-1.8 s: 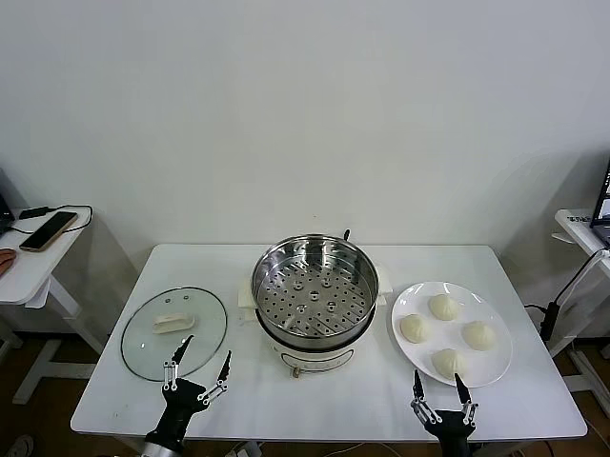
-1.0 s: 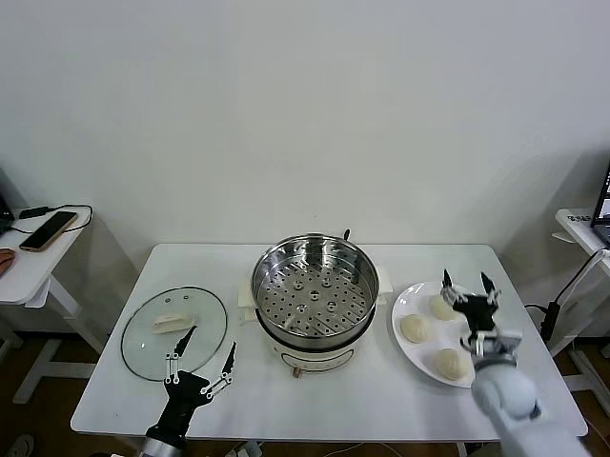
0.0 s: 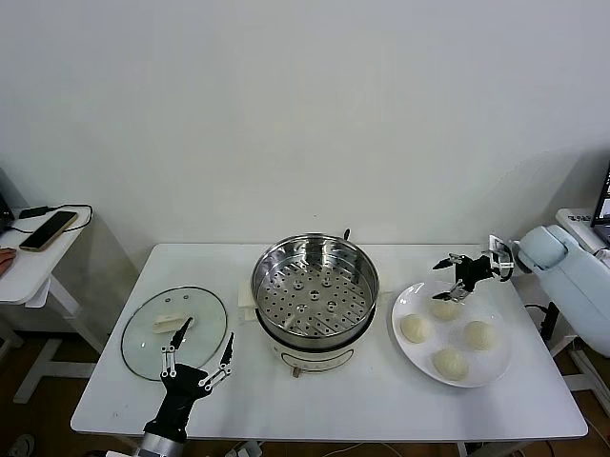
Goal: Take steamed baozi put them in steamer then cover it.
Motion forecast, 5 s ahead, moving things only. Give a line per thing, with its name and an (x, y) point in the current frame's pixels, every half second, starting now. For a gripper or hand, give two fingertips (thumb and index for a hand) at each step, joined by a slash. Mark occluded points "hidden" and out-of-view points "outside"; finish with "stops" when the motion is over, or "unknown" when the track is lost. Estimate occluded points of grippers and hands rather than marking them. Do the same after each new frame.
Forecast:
white baozi: (444, 307) (445, 302) (445, 298) (437, 292) (390, 279) (343, 265) (320, 264) (314, 268) stops
robot's right gripper: (443, 278)/(446, 308) (447, 290)/(456, 319) (447, 296)/(456, 319) (432, 257)/(446, 279) (361, 229)/(385, 244) (321, 253)/(347, 260) (306, 266)/(333, 272) (316, 247)/(348, 260) (400, 240)/(421, 268) (425, 289)/(439, 320) (419, 313)/(430, 344)

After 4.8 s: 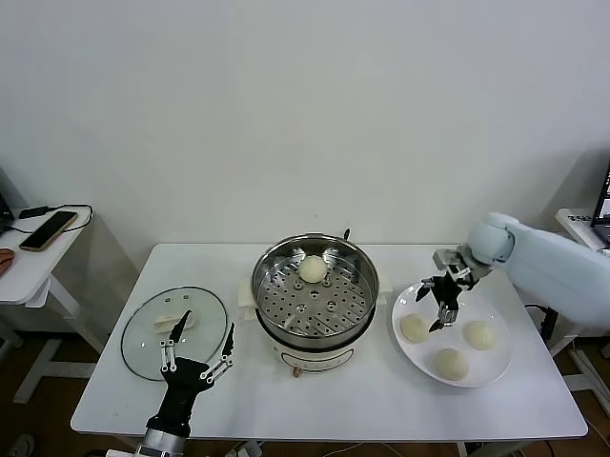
white baozi: (415, 328) (417, 323) (419, 319) (419, 298) (380, 267) (315, 274) (287, 290) (282, 295) stops
robot's left gripper: (187, 313)/(233, 326) (184, 313)/(230, 325) (182, 311)/(229, 324) (186, 307)/(233, 320) (191, 303)/(239, 317) stops
robot's right gripper: (422, 307)/(434, 337) (416, 315)/(427, 346) (418, 318)/(425, 339) (422, 279)/(431, 300) (370, 249)/(383, 271) (310, 269)/(321, 290) (287, 280)/(298, 304) (286, 272)/(300, 303) (368, 254)/(385, 287) (447, 299)/(465, 333) (455, 338)/(474, 372)

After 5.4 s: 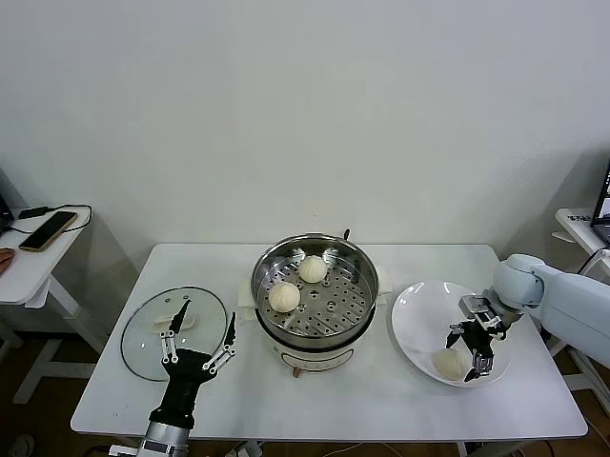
white baozi: (450, 364) (450, 364) (443, 322) (388, 271) (340, 282) (328, 312) (323, 322) stops
robot's right gripper: (453, 348)/(470, 382) (451, 353)/(465, 379) (443, 312)/(459, 335) (376, 253)/(402, 269) (326, 283)/(356, 286) (318, 315)/(347, 312) (310, 323)/(346, 318) (322, 276)/(360, 284) (425, 243)/(448, 273) (478, 288)/(492, 320) (482, 314)/(493, 345)

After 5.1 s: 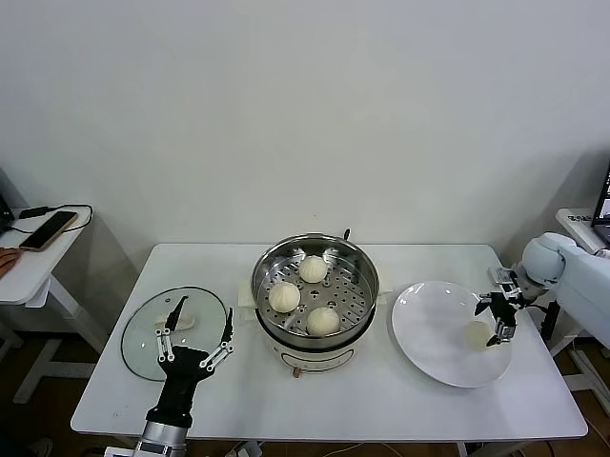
white baozi: (478, 335) (479, 334) (469, 306) (406, 267) (367, 262) (350, 278) (348, 288) stops
human hand: (11, 249)/(23, 251) (11, 249)/(22, 252) (11, 250)/(20, 253) (6, 250)/(14, 253) (3, 249)/(10, 253) (2, 249)/(9, 253) (2, 249)/(9, 253) (4, 249)/(12, 252) (8, 248)/(17, 250) stops
robot's left gripper: (182, 300)/(231, 311) (182, 300)/(230, 311) (184, 298)/(232, 310) (184, 297)/(233, 310) (181, 297)/(231, 309) (179, 296)/(228, 308) (177, 295)/(227, 307) (176, 295)/(226, 306) (173, 291)/(223, 303) (167, 282)/(217, 295) (170, 287)/(205, 305)
robot's right gripper: (482, 316)/(494, 347) (482, 325)/(490, 350) (473, 297)/(483, 320) (403, 245)/(417, 267) (357, 251)/(370, 273) (349, 268)/(361, 288) (349, 275)/(364, 299) (349, 271)/(367, 299) (319, 221)/(328, 256) (358, 135)/(329, 165) (462, 196)/(421, 202)

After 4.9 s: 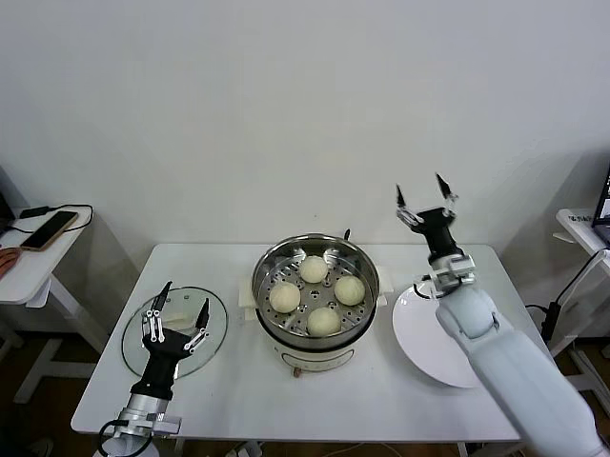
glass lid with white handle: (174, 333) (174, 333) (174, 333) (174, 333) (174, 333) (174, 333) (167, 319) (213, 295) (272, 270) (293, 276) (315, 281)
robot's left gripper: (169, 283)/(209, 300) (172, 311)/(191, 331) (167, 314)/(179, 334) (167, 301)/(178, 321) (168, 292)/(177, 312) (172, 299)/(176, 307) (166, 295)/(168, 298) (177, 243)/(180, 246) (259, 231)/(261, 234) (308, 239)/(309, 242) (319, 244)/(319, 248)
robot's right gripper: (446, 178)/(405, 188) (489, 255)/(449, 253) (488, 284)/(448, 281) (486, 291)/(446, 288) (483, 294)/(443, 291) (481, 291)/(442, 288) (479, 289)/(439, 287) (476, 288)/(437, 286) (477, 291)/(438, 288) stops

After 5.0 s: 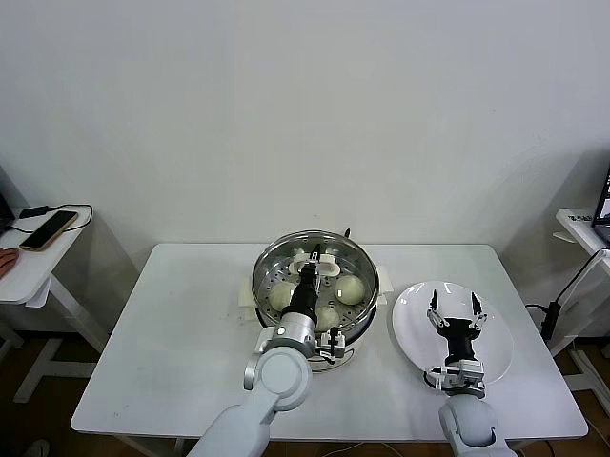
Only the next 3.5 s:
robot's left gripper: (319, 244)/(319, 248) (321, 246)/(321, 250) (321, 249)/(321, 252) (318, 244)/(317, 258) (313, 250)/(314, 274) (262, 235)/(281, 265) (195, 247)/(232, 265) (179, 276)/(217, 285)
robot's right gripper: (477, 295)/(439, 292) (477, 295)/(439, 292) (477, 294)/(439, 291) (477, 293)/(439, 290) (477, 291)/(439, 288) (471, 293)/(433, 291) (461, 302)/(426, 299) (455, 307)/(420, 305)

